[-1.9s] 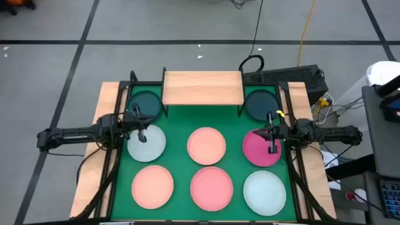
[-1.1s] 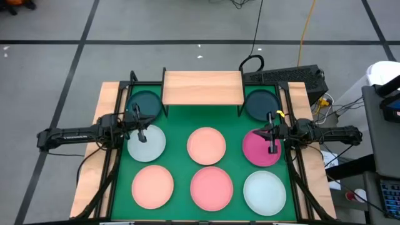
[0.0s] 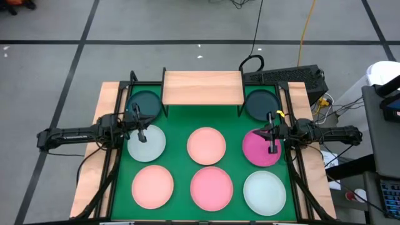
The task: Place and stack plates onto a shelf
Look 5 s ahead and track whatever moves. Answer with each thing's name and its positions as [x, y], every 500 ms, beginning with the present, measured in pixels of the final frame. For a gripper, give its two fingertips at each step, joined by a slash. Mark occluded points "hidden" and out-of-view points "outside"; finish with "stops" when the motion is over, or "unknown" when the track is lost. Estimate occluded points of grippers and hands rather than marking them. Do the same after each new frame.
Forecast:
robot's right gripper: [252, 133]/[252, 133] [252, 133]/[252, 133] [252, 133]/[252, 133] [252, 133]/[252, 133] [252, 133]/[252, 133] [252, 133]/[252, 133] [258, 128]/[258, 128] [255, 116]/[255, 116] [246, 115]/[247, 111] [249, 115]/[252, 110] [254, 117]/[258, 113]

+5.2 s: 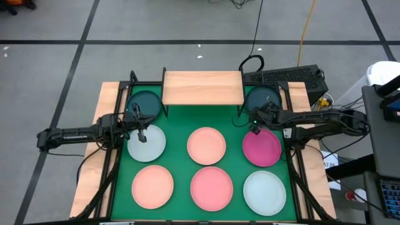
dark teal plate: [262, 102] [261, 103] [261, 103] [260, 104] [260, 105] [244, 91] [228, 78] [223, 85] stops
robot's right gripper: [256, 116]/[259, 112] [252, 119]/[255, 115] [253, 117]/[256, 112] [255, 117]/[255, 117] [252, 117]/[252, 117] [250, 91]/[250, 91] [220, 96]/[220, 96] [217, 101]/[217, 101] [216, 103]/[217, 99] [212, 107]/[214, 100] [223, 140]/[223, 133]

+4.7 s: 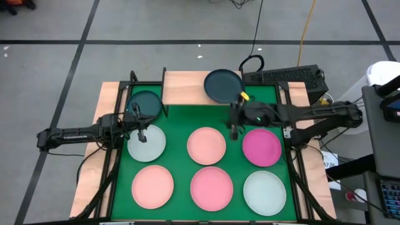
pale blue plate: [146, 143] [146, 143] [146, 143] [146, 143] [146, 143] [146, 143] [146, 143] [146, 143] [147, 143] [150, 143] [173, 110]
robot's left gripper: [158, 117]/[158, 117] [158, 117]/[158, 118] [154, 113]/[154, 113] [160, 114]/[160, 115] [164, 138]/[164, 138] [155, 159]/[155, 160] [153, 157]/[154, 159] [154, 157]/[155, 161] [154, 158]/[155, 160] [155, 161]/[155, 161] [172, 132]/[172, 132]
robot's right gripper: [215, 119]/[217, 111] [229, 142]/[229, 134] [234, 141]/[234, 133] [234, 141]/[234, 133] [234, 143]/[233, 135] [233, 143]/[233, 135] [234, 143]/[233, 135] [234, 143]/[233, 135] [234, 143]/[233, 135] [234, 143]/[233, 135] [239, 141]/[239, 133]

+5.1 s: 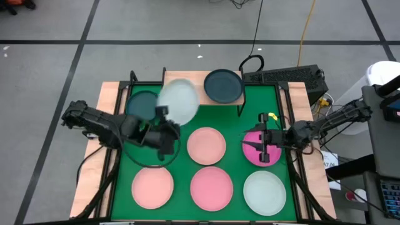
pale blue plate: [178, 102] [215, 73] [224, 78] [224, 81] stops
robot's left gripper: [181, 124]/[181, 124] [211, 95]/[211, 96] [216, 97]/[215, 98] [216, 95]/[215, 97] [213, 88]/[212, 94] [195, 93]/[196, 99] [189, 110]/[190, 116] [188, 123]/[189, 128] stops
robot's right gripper: [242, 140]/[242, 132] [249, 135]/[249, 126] [250, 130]/[251, 122] [250, 131]/[250, 122] [248, 128]/[249, 120] [236, 135]/[237, 128] [234, 146]/[234, 140] [240, 161]/[240, 155] [234, 163]/[232, 156] [223, 156]/[222, 150] [223, 154]/[222, 148]

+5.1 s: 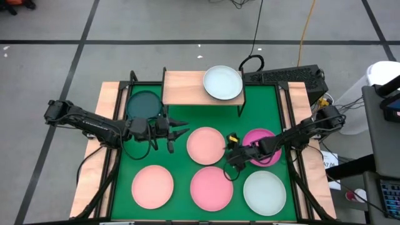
light pink plate: [206, 146] [206, 146] [212, 136] [220, 108] [221, 87] [223, 81] stops
robot's right gripper: [223, 155]/[221, 149] [221, 155]/[219, 151] [219, 154]/[219, 154] [222, 129]/[222, 129] [220, 97]/[220, 97] [222, 96]/[222, 95] [227, 99]/[227, 92] [243, 146]/[242, 139] [255, 171]/[254, 165] [265, 174]/[266, 169] [272, 177]/[274, 173]

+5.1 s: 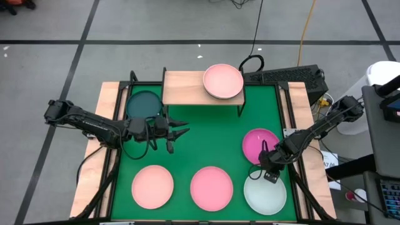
pale blue plate: [265, 193] [260, 196] [244, 187] [236, 150] [228, 113] [219, 76] [222, 76] [223, 80] stops
robot's left gripper: [189, 124]/[190, 129] [189, 124]/[190, 129] [189, 123]/[189, 129] [188, 122]/[189, 128] [188, 122]/[189, 128] [189, 123]/[189, 129] [188, 123]/[189, 129] [189, 123]/[189, 129] [187, 119]/[188, 124] [168, 115]/[171, 119] [159, 117]/[163, 120]
robot's right gripper: [271, 178]/[273, 174] [268, 179]/[268, 179] [252, 169]/[252, 169] [242, 104]/[242, 104] [231, 74]/[231, 74] [236, 69]/[236, 69] [241, 67]/[242, 67] [236, 71]/[239, 68] [238, 103]/[238, 97] [237, 126]/[236, 119] [237, 139]/[236, 133]

